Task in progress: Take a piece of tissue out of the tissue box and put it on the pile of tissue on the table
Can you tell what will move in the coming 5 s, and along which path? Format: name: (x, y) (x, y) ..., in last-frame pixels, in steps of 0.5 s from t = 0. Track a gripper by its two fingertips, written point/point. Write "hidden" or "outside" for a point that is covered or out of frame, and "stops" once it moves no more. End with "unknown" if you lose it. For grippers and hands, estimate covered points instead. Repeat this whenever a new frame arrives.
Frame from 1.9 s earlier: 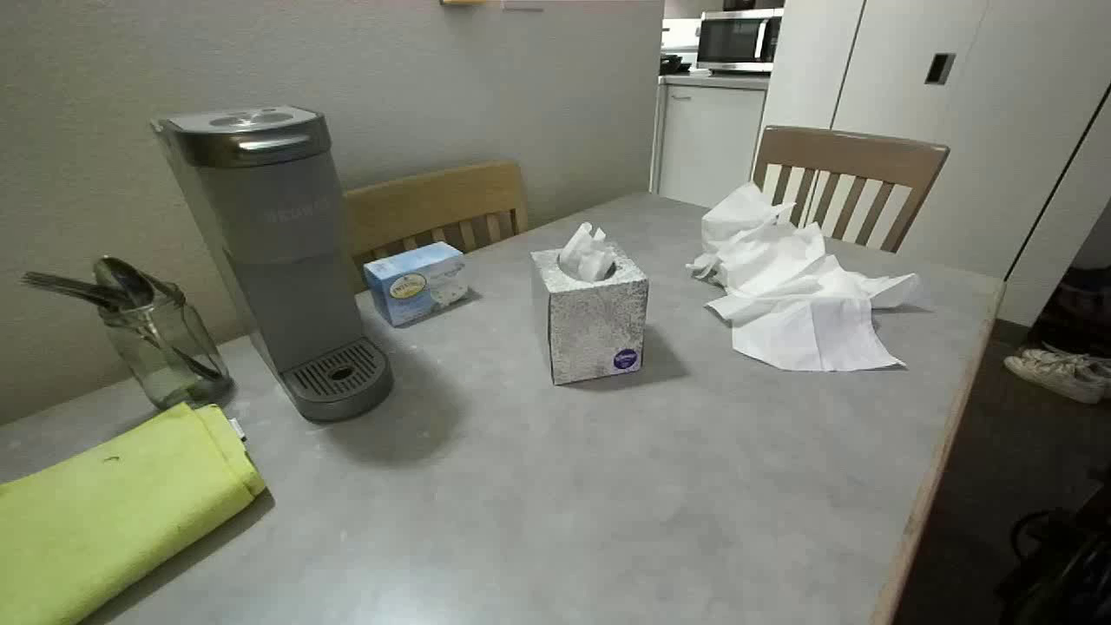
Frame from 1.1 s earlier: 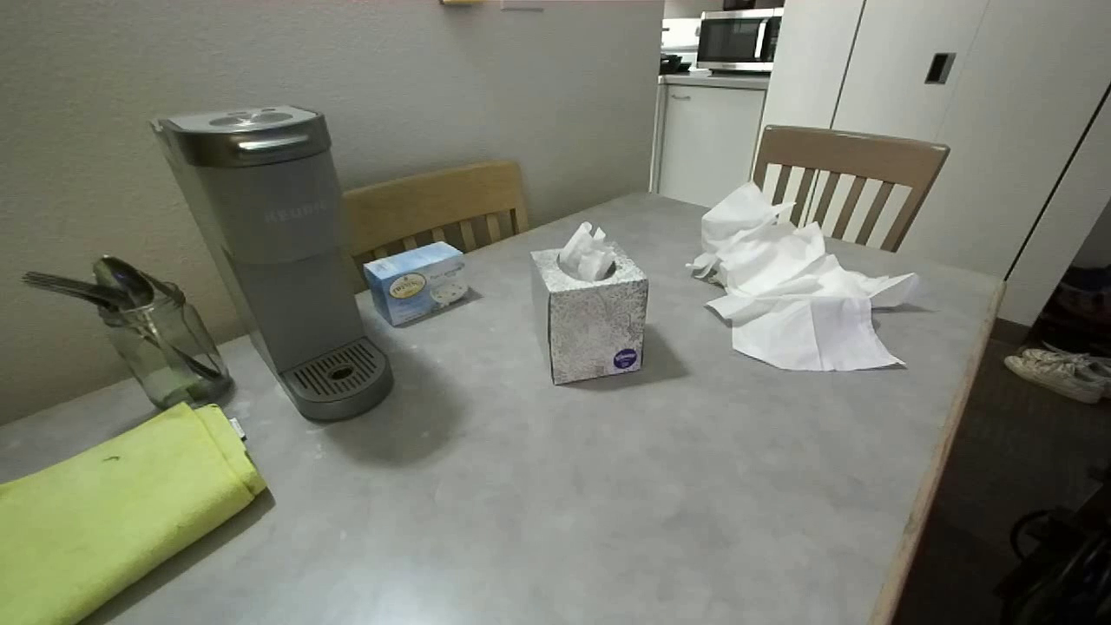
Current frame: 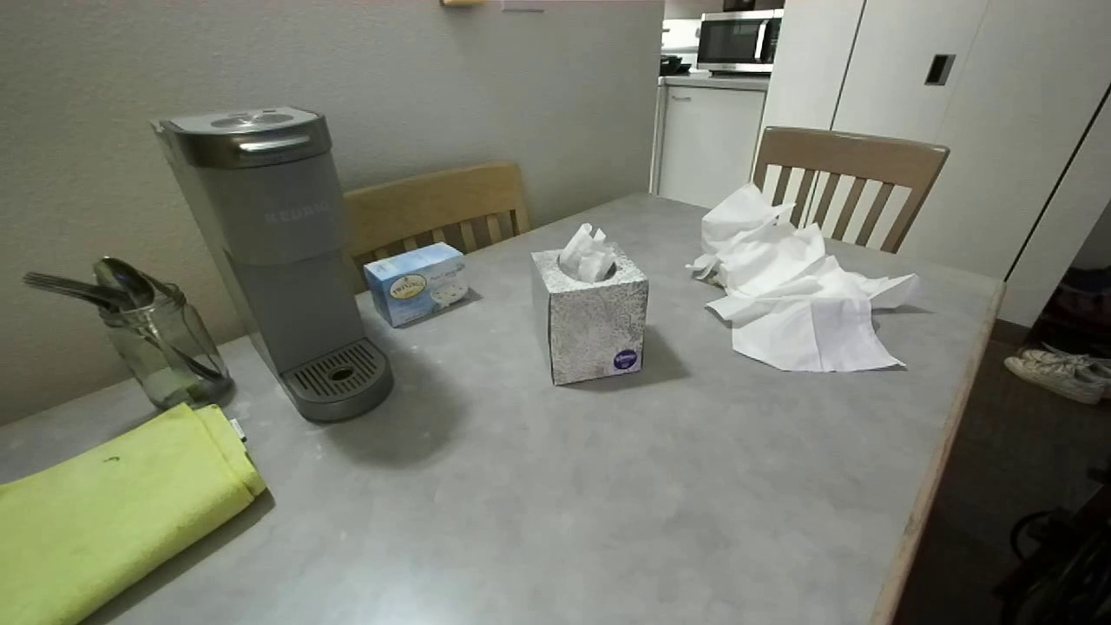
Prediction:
gripper: outside (826, 5)/(775, 15) (736, 54)/(672, 65) (695, 66)/(630, 76) (681, 73)/(613, 80) (645, 143)/(580, 152) (623, 182)/(562, 194) (613, 203)/(551, 210) (614, 231)/(550, 235) (616, 245)/(552, 248) (603, 253)/(563, 255)

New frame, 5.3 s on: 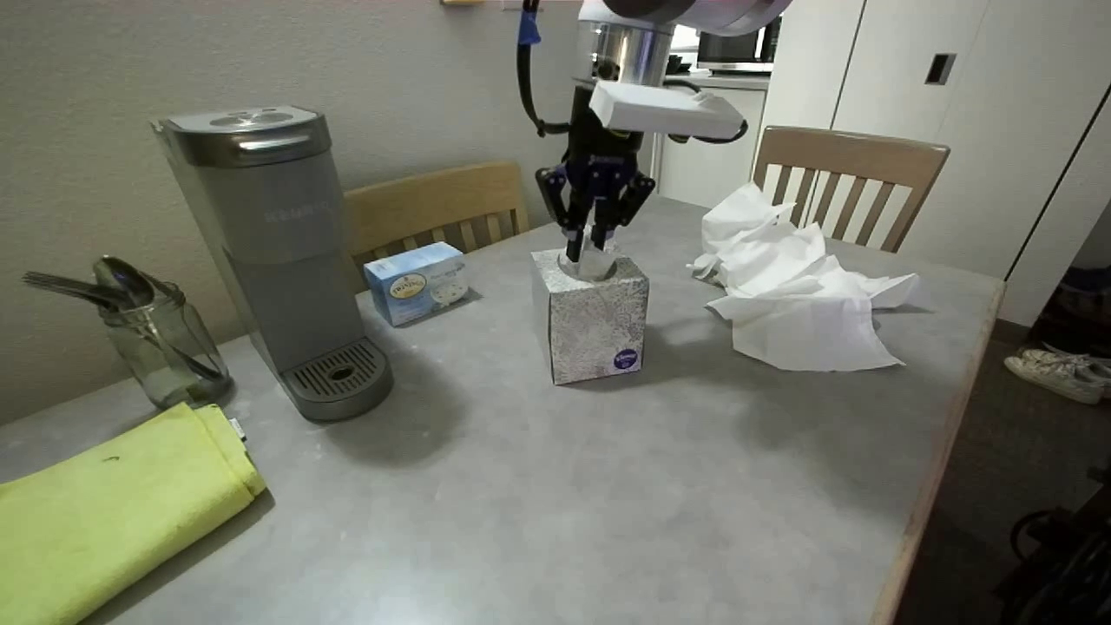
white tissue: (587, 254) (582, 252) (576, 187) (571, 103) (551, 83) (557, 66) (600, 51) (676, 76) (736, 160) (750, 235) (760, 260)
silver patterned tissue box: (590, 314) (590, 314) (576, 304) (571, 267) (564, 296) (561, 311) stops
gripper: (593, 256)/(573, 257) (576, 249)/(576, 249) (579, 150)/(578, 150) (572, 14)/(571, 14) outside outside outside outside (772, 94)/(771, 94) (791, 203)/(790, 203) (802, 258)/(799, 259)

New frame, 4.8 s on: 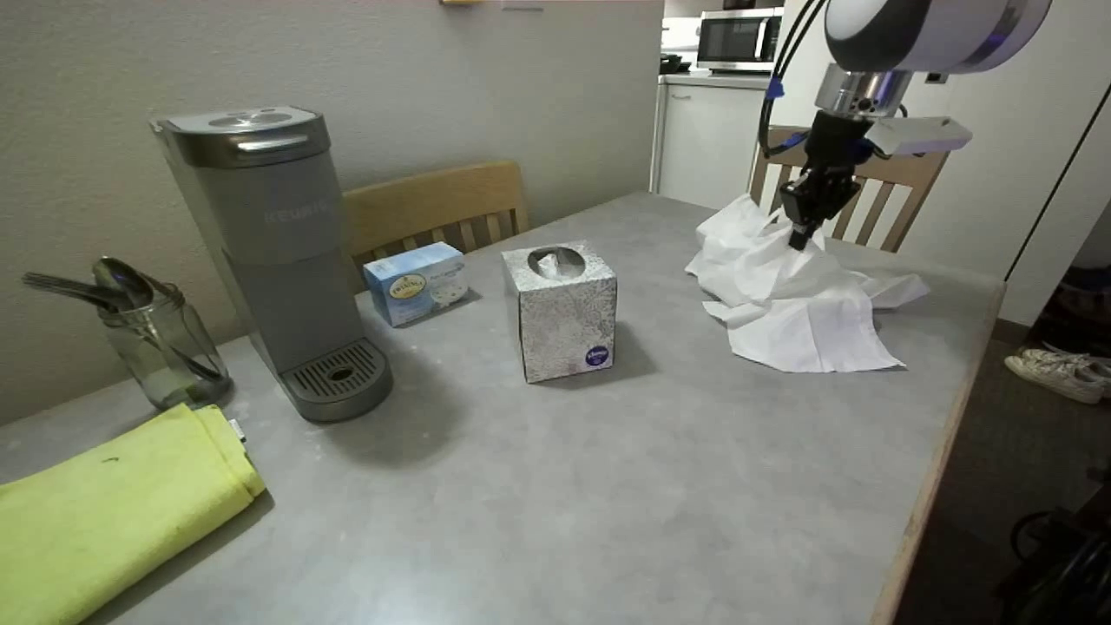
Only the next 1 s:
gripper: (799, 247)/(798, 247) (801, 232)/(785, 236) (805, 132)/(764, 134)

